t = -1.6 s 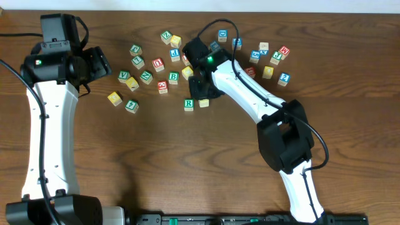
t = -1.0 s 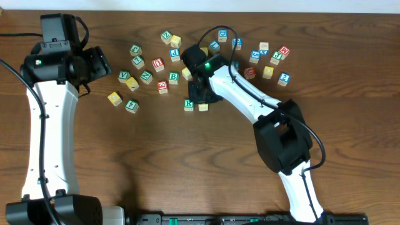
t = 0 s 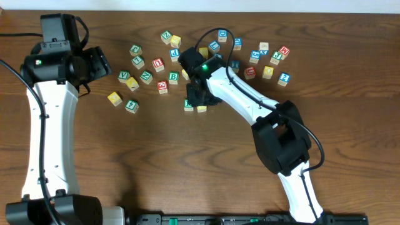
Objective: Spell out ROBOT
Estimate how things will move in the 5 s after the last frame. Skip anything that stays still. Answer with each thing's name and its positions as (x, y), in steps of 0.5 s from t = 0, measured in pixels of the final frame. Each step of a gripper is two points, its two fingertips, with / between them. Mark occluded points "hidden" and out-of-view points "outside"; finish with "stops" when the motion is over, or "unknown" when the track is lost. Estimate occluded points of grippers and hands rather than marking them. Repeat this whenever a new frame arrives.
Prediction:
robot's right gripper: (197, 102)/(206, 101) (198, 92)/(207, 91) (207, 103)/(209, 103) (207, 111)/(210, 110) (207, 113)/(207, 113) (212, 105)/(214, 105) (209, 103)/(211, 103) (208, 103)/(210, 102) (207, 105)/(210, 105) stops

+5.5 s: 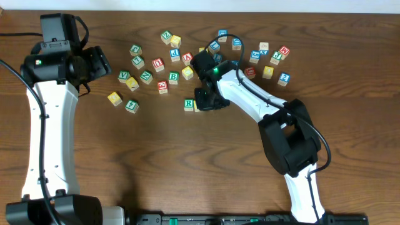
robot's left gripper: (74, 74)/(100, 64) (74, 74)/(100, 64) (74, 74)/(100, 64) (74, 74)/(100, 64) (74, 74)/(100, 64) (74, 74)/(100, 64) (74, 74)/(100, 64) (74, 74)/(100, 64) (86, 65)/(112, 57) (131, 64)/(155, 61) (155, 67)/(176, 67)
robot's right gripper: (205, 107)/(208, 106) (204, 108)/(207, 107) (204, 103)/(207, 103) (195, 108)/(195, 108) (192, 112)/(192, 112) (194, 113)/(194, 113) (195, 112)/(195, 112) (196, 104)/(197, 104) (203, 73)/(210, 72) (217, 70)/(227, 70) (220, 74)/(231, 73)

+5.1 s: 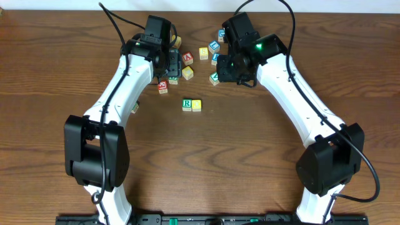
robot's left gripper: (155, 67)/(176, 67) (156, 66)/(176, 67) (157, 68)/(177, 68) (159, 70)/(178, 71) (160, 72)/(178, 73) (161, 71)/(178, 72) (161, 71)/(179, 72) (162, 73)/(179, 73) stops

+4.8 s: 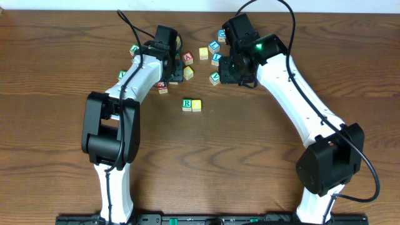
green B block: (174, 78) (174, 78) (174, 78) (174, 78) (174, 78) hidden hidden (204, 97) (208, 99) (208, 103) (208, 105)
robot's left gripper: (165, 74)/(178, 74) (167, 73)/(181, 74) (167, 72)/(181, 73) (168, 75)/(179, 75) (170, 75)/(177, 75) (169, 64)/(177, 65) (200, 82)/(208, 83) (200, 93)/(208, 94) (203, 95)/(211, 95) (203, 100)/(211, 100) (201, 99)/(213, 100)
robot's right gripper: (222, 76)/(235, 75) (222, 76)/(235, 76) (223, 77)/(236, 76) (223, 77)/(236, 76) (223, 76)/(237, 76) (242, 67)/(257, 68) (264, 62)/(278, 65) stops

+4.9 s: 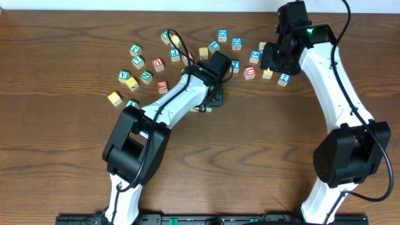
robot's left gripper: (201, 100)/(213, 100) (199, 99)/(211, 100) (166, 77)/(180, 76) (136, 77)/(147, 75) stops
robot's right gripper: (263, 63)/(278, 67) (260, 65)/(276, 68) (238, 78)/(249, 78) (221, 91)/(227, 91) (217, 93)/(221, 94) (215, 99)/(220, 99) (211, 101)/(215, 102) (208, 97)/(213, 98) (218, 100)/(222, 100) (210, 102)/(215, 102) (207, 99)/(212, 99)

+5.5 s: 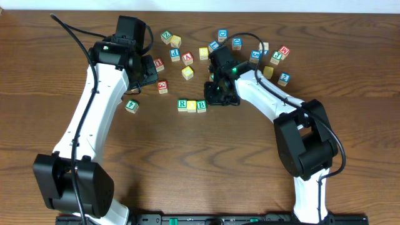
robot's left gripper: (136, 79)/(147, 76) (136, 79)/(147, 76) (136, 79)/(147, 77) (144, 88)/(151, 88) (161, 100)/(163, 100) (174, 103)/(175, 103) (179, 104)/(180, 104) (179, 108)/(180, 108) (178, 109)/(179, 109) (179, 110)/(180, 110) (182, 111)/(183, 111)
robot's right gripper: (208, 101)/(213, 101) (205, 107)/(210, 107) (207, 102)/(210, 102) (213, 94)/(216, 94) (225, 87)/(229, 87) (224, 87)/(230, 87) (225, 88)/(231, 88) (216, 93)/(222, 93) (204, 94)/(209, 94) (207, 92)/(212, 92) (210, 91)/(215, 91)

